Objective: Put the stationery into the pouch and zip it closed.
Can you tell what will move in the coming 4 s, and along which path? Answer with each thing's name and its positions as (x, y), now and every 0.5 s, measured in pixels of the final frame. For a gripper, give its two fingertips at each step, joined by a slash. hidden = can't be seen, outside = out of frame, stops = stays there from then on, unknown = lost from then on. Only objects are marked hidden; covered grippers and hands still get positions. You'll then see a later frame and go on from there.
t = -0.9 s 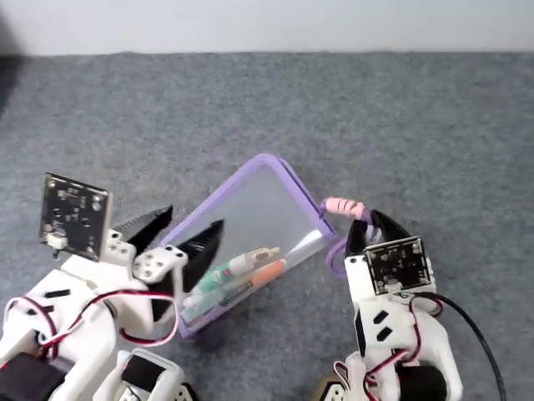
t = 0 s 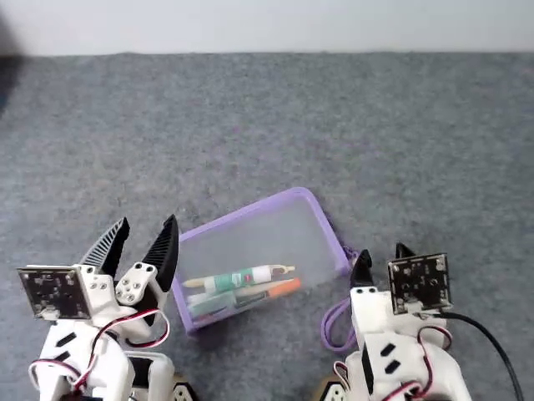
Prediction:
left gripper: (126, 217)/(174, 215) (141, 223)/(149, 222) (151, 227)/(156, 227) (155, 256)/(159, 255) (156, 263)/(160, 263) (157, 271)/(161, 271) stops
right gripper: (365, 249)/(399, 243) (393, 256)/(398, 256) (389, 287)/(393, 287) (383, 295)/(387, 296) stops

